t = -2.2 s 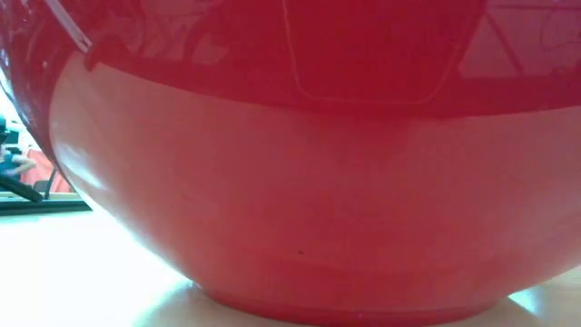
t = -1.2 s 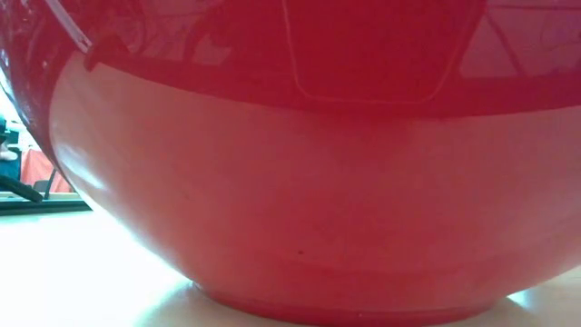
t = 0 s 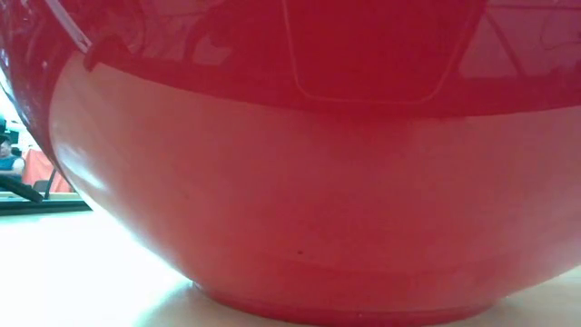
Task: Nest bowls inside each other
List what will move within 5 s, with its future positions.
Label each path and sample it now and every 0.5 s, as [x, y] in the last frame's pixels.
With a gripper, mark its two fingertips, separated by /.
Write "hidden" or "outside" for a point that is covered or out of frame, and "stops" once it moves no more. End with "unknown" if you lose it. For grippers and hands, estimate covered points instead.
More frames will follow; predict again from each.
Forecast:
glossy red bowl: [340, 127] [340, 127] [340, 127] [345, 127] [375, 126] [381, 126] stops

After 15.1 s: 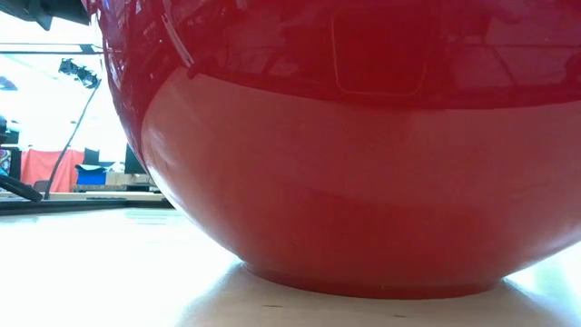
glossy red bowl: [377, 118] [377, 118] [377, 118] [356, 114] [341, 113] stops
left gripper: outside outside outside outside outside outside outside outside [222, 77]/[236, 95] [195, 84]/[211, 101] [168, 91]/[186, 107]

